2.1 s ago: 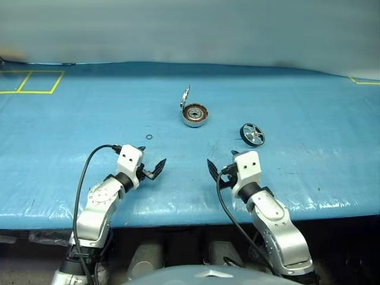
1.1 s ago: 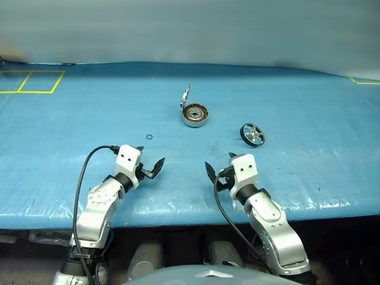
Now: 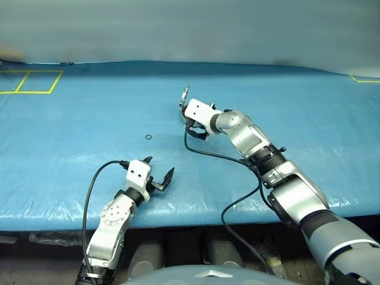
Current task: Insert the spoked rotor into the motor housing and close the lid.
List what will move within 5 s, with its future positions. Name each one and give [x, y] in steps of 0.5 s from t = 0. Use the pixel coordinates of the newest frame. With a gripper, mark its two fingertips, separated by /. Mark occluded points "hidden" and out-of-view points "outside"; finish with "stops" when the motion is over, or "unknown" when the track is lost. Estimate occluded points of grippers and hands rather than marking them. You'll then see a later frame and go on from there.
round motor housing with copper coils: [195, 115] [195, 115] [191, 114] [193, 114] [195, 118] [191, 141] [191, 151] [194, 154] stops
silver housing lid: [185, 98] [182, 98] [179, 103] [183, 103] [188, 106] [187, 127] [188, 135] [194, 135] [197, 135] stops
left gripper: [152, 157]/[174, 167] [155, 160]/[176, 172] [156, 162]/[178, 172] [157, 161]/[179, 172] [156, 160]/[178, 171] [147, 160]/[169, 169] [143, 160]/[166, 169] [144, 160]/[167, 169] [145, 161]/[167, 170] [145, 157]/[167, 168] [144, 153]/[166, 164]
right gripper: [186, 130]/[199, 111] [185, 137]/[194, 111] [185, 125]/[194, 109] [186, 124]/[195, 110] [187, 128]/[196, 115] [183, 149]/[193, 138] [182, 158]/[192, 148] [184, 160]/[196, 150] [185, 160]/[198, 151] [190, 160]/[200, 153] [198, 160]/[203, 157]

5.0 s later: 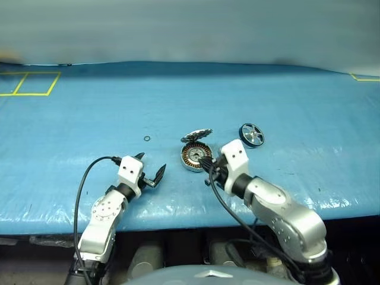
small dark ring washer: [147, 138] [147, 138] [147, 138] [147, 138] [158, 145] [186, 164] [206, 157] [205, 153] [201, 153] [199, 153] [198, 153]
left gripper: [144, 153]/[166, 164] [142, 136]/[161, 147] [143, 129]/[158, 138] [145, 131]/[155, 137] [156, 142]/[160, 147] [185, 160]/[188, 168] [205, 154]/[208, 162] [205, 150]/[207, 155] [203, 155]/[206, 160] [201, 162]/[202, 167] [193, 165]/[195, 169]
right gripper: [198, 160]/[203, 157] [207, 168]/[215, 163] [208, 163]/[219, 157] [209, 164]/[220, 158] [210, 166]/[221, 160] [212, 170]/[223, 165] [212, 172]/[224, 167] [211, 173]/[223, 169] [213, 171]/[221, 168] [218, 166]/[221, 164] [209, 162]/[212, 160]

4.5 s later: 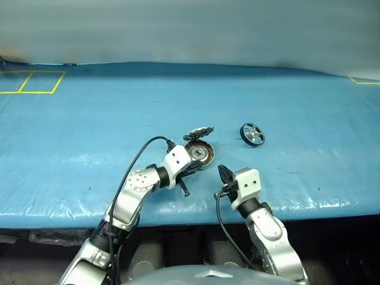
left gripper: [201, 162]/[202, 167] [193, 165]/[195, 169] [186, 168]/[188, 171] [180, 171]/[182, 173] stops
right gripper: [218, 166]/[221, 164] [209, 162]/[212, 160] [200, 158]/[203, 156] [192, 154]/[195, 152] [192, 152]/[196, 150] [203, 149]/[207, 145] [244, 138]/[252, 131] [244, 130]/[253, 126] [244, 131]/[251, 127] [244, 133]/[249, 130] [243, 136]/[248, 133]

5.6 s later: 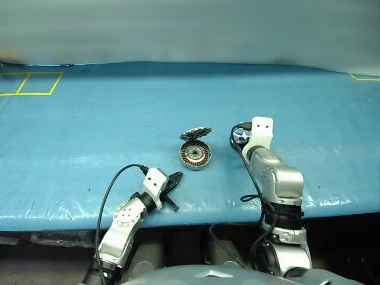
spoked rotor: [242, 138] [238, 148] [236, 154] [236, 155] [236, 156] [238, 155] [215, 158] [202, 151] [199, 150] [197, 151] [196, 151]
right gripper: [240, 140]/[245, 137] [233, 148]/[239, 145] [231, 153]/[237, 148] [231, 155]/[238, 151] [226, 156]/[237, 151] [231, 156]/[238, 152] [215, 158]/[219, 155] [203, 153]/[207, 149] stops

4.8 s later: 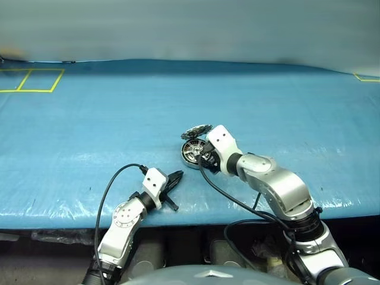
silver housing lid: [197, 132] [197, 132] [197, 132] [197, 138] [197, 145] [198, 149] stops
right gripper: [198, 154]/[202, 150] [205, 151]/[209, 147] [220, 109]/[224, 106] [206, 116]/[209, 113] [197, 130]/[201, 127] [194, 136]/[199, 131] [190, 153]/[204, 136] [193, 154]/[205, 138] [192, 152]/[205, 139] [190, 151]/[203, 139] [188, 151]/[202, 139]

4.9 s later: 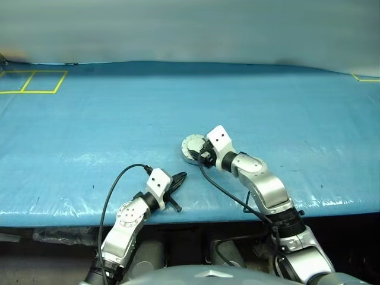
left gripper: [185, 172]/[187, 174] [185, 173]/[186, 175] [185, 173]/[186, 175] [185, 173]/[186, 174] [185, 172]/[186, 174] [185, 172]/[186, 174] [185, 172]/[186, 174] [178, 160]/[180, 162] [177, 144]/[179, 146] [182, 143]/[184, 145] [188, 144]/[190, 146]
right gripper: [189, 151]/[202, 139] [187, 151]/[200, 139] [186, 151]/[199, 140] [186, 151]/[200, 139] [186, 150]/[200, 138] [186, 151]/[200, 139] [186, 150]/[200, 139] [186, 151]/[200, 139] [186, 151]/[200, 139] [186, 151]/[200, 139] [193, 162]/[212, 147]

